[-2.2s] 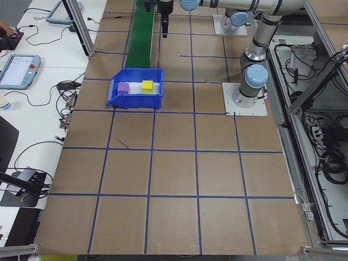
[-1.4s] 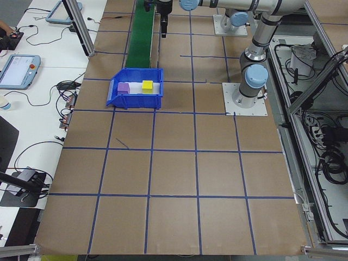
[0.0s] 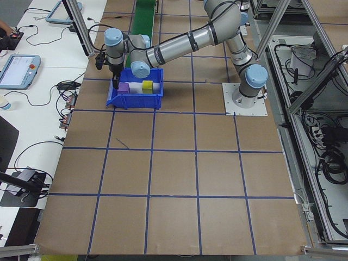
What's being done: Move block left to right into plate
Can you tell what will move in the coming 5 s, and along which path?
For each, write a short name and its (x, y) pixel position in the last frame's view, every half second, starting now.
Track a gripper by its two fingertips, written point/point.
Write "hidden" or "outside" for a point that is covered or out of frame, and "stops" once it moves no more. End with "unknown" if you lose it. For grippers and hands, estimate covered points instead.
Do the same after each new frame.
purple block: (123, 89) (123, 89) (124, 89) (125, 87) (125, 78) (126, 69) (134, 53) (136, 53) (138, 55) hidden hidden
robot's left gripper: (117, 88)/(119, 76) (116, 94)/(118, 82) (118, 96)/(120, 84) (122, 96)/(123, 90) (121, 93)/(122, 86) (123, 75)/(124, 68) (132, 58)/(133, 52) (135, 61)/(137, 52) (135, 60)/(137, 50) (137, 51)/(139, 41) (136, 62)/(139, 51)

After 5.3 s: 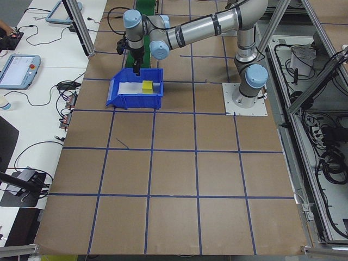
purple block: hidden hidden (140, 39) (140, 37) (140, 34) (141, 32) (141, 29) (142, 26) (142, 23) (142, 20) (143, 18)
robot's left gripper: (139, 75)/(141, 65) (145, 84)/(147, 74) (144, 90)/(146, 80) (145, 92)/(147, 82) (144, 92)/(146, 82) (143, 91)/(145, 81) (143, 90)/(145, 80) (145, 90)/(147, 80) (145, 90)/(147, 79) (146, 91)/(147, 81) (146, 92)/(147, 82)
robot's right gripper: outside outside outside outside outside outside outside outside (141, 2)/(142, 1) stops

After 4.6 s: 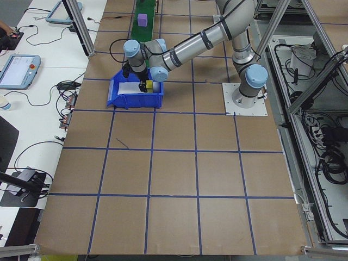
purple block: (142, 20) (143, 17) (143, 15) (143, 12) (144, 9) hidden hidden hidden hidden hidden hidden
yellow block: (148, 86) (147, 87) (147, 87) (144, 82) (138, 72) (135, 66) (136, 62) (137, 59) (138, 55) (138, 52) (138, 49)
robot's left gripper: (146, 91)/(147, 81) (146, 93)/(148, 83) (146, 93)/(147, 86) (142, 91)/(144, 84) (136, 79)/(138, 72) (133, 64)/(134, 58) (135, 59)/(136, 53) (135, 62)/(137, 52) (134, 52)/(137, 42) (149, 34)/(151, 23) (162, 38)/(165, 28)
robot's right gripper: (142, 2)/(143, 1) (142, 2)/(143, 1) (142, 3)/(144, 2) (141, 3)/(144, 2) (141, 5)/(143, 4) (141, 7)/(144, 5) (145, 8)/(146, 7) outside outside outside outside

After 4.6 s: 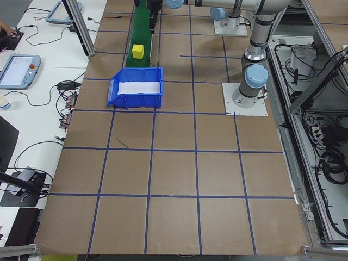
yellow block: (138, 51) (138, 48) (139, 45) (139, 41) (140, 38) (140, 35) (141, 32) (141, 30) (141, 27) (142, 24) (142, 21)
robot's left gripper: (152, 33)/(154, 23) (162, 38)/(165, 28) (162, 37)/(165, 26) (162, 37)/(164, 27) (162, 38)/(164, 27) (161, 40)/(163, 29) (158, 43)/(159, 32) (155, 45)/(156, 34) (154, 45)/(155, 34) (164, 40)/(165, 29) (167, 36)/(169, 25)
robot's right gripper: outside outside outside outside outside outside (142, 3)/(145, 2) (142, 5)/(145, 4) (143, 7)/(144, 6) stops

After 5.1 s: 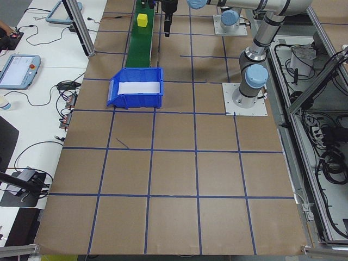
yellow block: (142, 20) (143, 17) (143, 15) (144, 12) (145, 9) (146, 6) (147, 4) hidden hidden hidden hidden
robot's right gripper: (143, 8)/(145, 8) (143, 8)/(145, 7) (143, 8)/(145, 7) (142, 9)/(145, 8) (142, 12)/(144, 9) (144, 13)/(145, 12) (149, 4)/(149, 2) outside outside outside outside

